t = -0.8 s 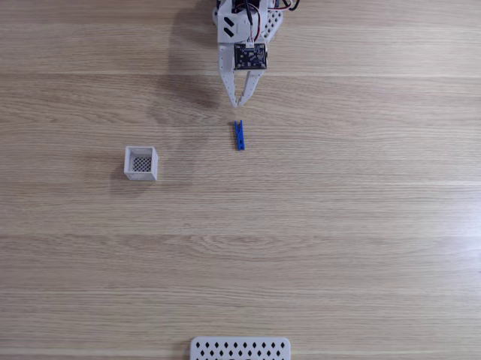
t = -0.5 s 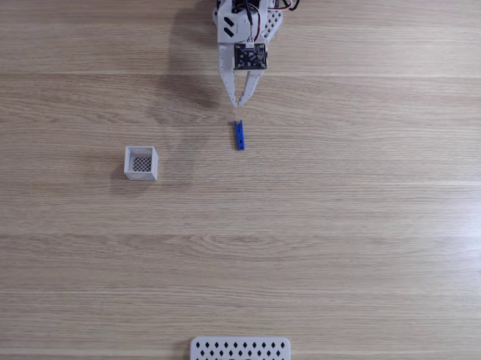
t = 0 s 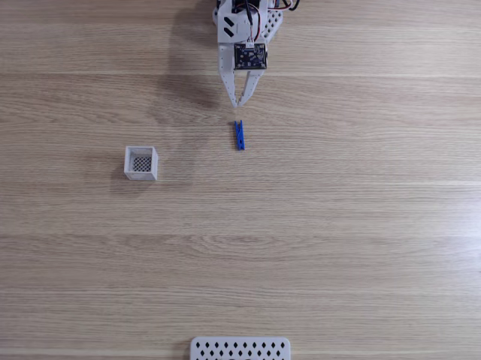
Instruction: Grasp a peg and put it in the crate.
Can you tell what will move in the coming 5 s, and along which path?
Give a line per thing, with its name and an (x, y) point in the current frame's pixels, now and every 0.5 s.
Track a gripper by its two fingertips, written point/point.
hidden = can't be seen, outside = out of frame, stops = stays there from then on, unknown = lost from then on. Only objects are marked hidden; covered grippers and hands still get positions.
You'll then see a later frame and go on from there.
blue clothes peg: (239, 135) (239, 135) (239, 135) (239, 135) hidden (231, 146) (171, 150) (134, 151) (128, 153) (132, 160) (135, 164)
gripper: (237, 105)/(237, 105) (238, 94)/(238, 94) (236, 118)/(238, 118) (236, 128)/(261, 127) (235, 133)/(253, 133) (230, 137)/(234, 137) (175, 159)/(179, 160) (133, 147)/(137, 150) (125, 152)/(129, 155) (127, 153)/(138, 160) (128, 152)/(128, 152)

